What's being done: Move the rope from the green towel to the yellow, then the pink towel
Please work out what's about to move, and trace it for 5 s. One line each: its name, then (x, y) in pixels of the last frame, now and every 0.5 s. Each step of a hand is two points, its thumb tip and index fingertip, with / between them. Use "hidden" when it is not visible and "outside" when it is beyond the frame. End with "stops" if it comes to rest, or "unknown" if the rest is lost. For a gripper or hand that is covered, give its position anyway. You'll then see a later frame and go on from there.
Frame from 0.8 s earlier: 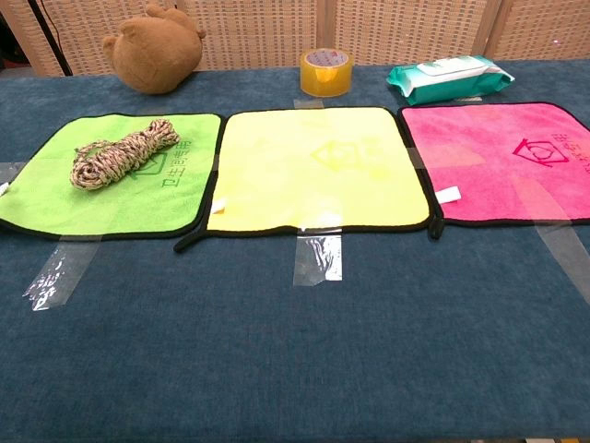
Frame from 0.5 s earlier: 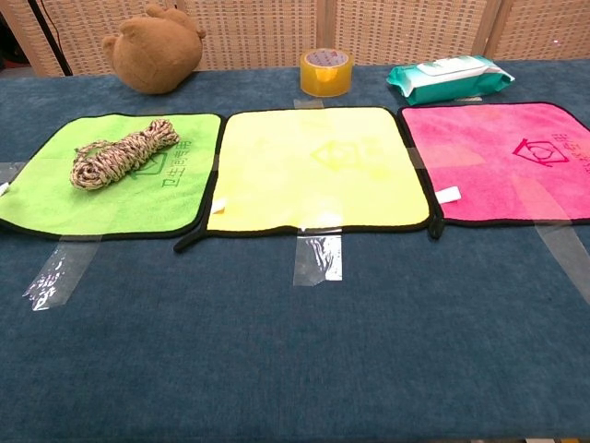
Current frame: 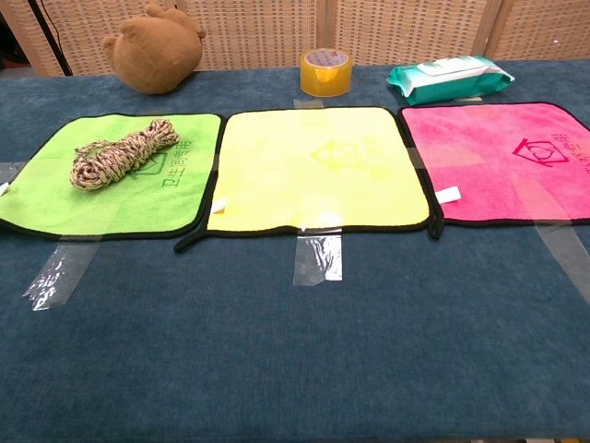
braided rope bundle: (124, 155) (124, 155) (124, 155) (144, 163) (181, 170) (222, 175) (264, 178) (285, 181) stops
left robot hand: outside (25, 132)/(35, 98) (100, 148)/(108, 121) (142, 142)/(144, 122) (180, 137)/(185, 124) (225, 131)/(227, 124) (281, 127)/(276, 121) (311, 123)/(303, 104) (234, 113)/(244, 53) (54, 30)/(50, 10) outside

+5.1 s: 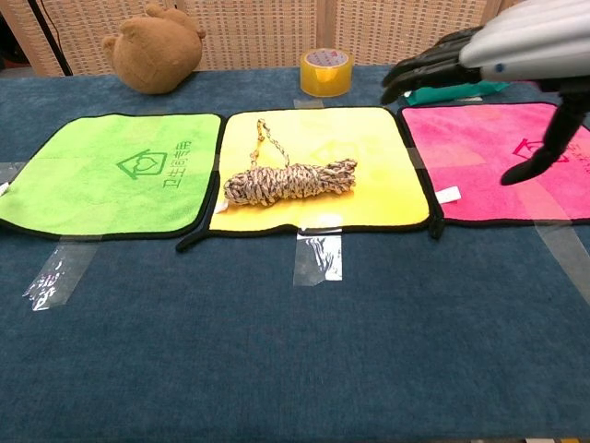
braided rope bundle: (289, 182) (289, 182) (289, 182) (294, 181) (342, 166) (370, 156) (404, 146) (445, 138) (476, 130) (481, 127) (481, 126)
right robot hand: (502, 181)/(383, 102) (341, 197)/(242, 154) (285, 217)/(198, 187) (310, 210)/(234, 189) (352, 194)/(299, 185) (370, 179)/(327, 177) (401, 168)/(361, 166) (439, 156)/(400, 155) (474, 147)/(435, 146) (494, 151)/(434, 131) (538, 114)/(501, 55)

